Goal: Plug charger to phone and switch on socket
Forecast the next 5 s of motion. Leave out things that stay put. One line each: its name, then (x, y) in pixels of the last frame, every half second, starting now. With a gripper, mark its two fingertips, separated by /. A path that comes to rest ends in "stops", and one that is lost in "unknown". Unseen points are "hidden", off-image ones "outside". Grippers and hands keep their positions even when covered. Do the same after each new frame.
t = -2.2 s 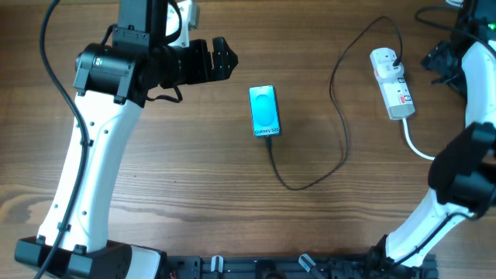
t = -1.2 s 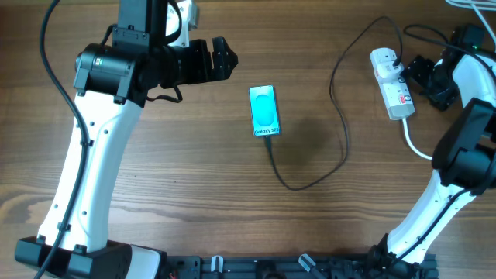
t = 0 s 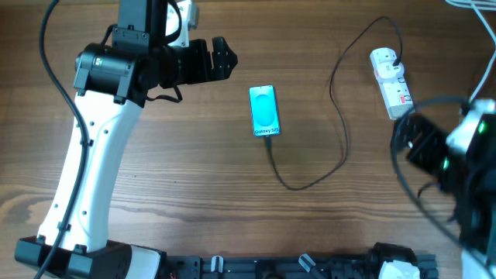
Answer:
robot's left gripper: (195, 66)/(235, 61) (195, 66)/(235, 61) (195, 66)/(235, 61) (195, 66)/(235, 61) (195, 66)/(235, 61) (195, 66)/(235, 61) (191, 68)/(231, 62) (160, 96)/(205, 92) (169, 133)/(206, 139) (136, 142)/(174, 140) (126, 148)/(165, 144)
robot's right gripper: (397, 121)/(436, 145) (387, 160)/(426, 185) (389, 140)/(432, 150) (342, 153)/(383, 141) (342, 148)/(383, 139) stops

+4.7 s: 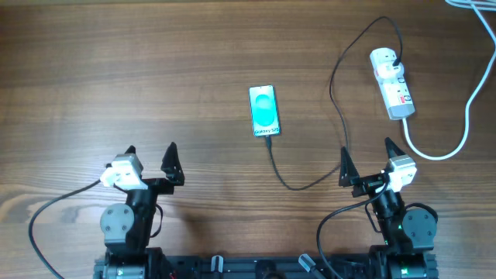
robot's left gripper: (134, 146)/(172, 143) (125, 149)/(166, 147) (114, 152)/(157, 146) stops
robot's right gripper: (344, 148)/(384, 139) (344, 148)/(384, 139) (344, 148)/(384, 139) (344, 148)/(385, 139) (344, 148)/(384, 139) (344, 148)/(385, 139) (349, 146)/(391, 140) stops

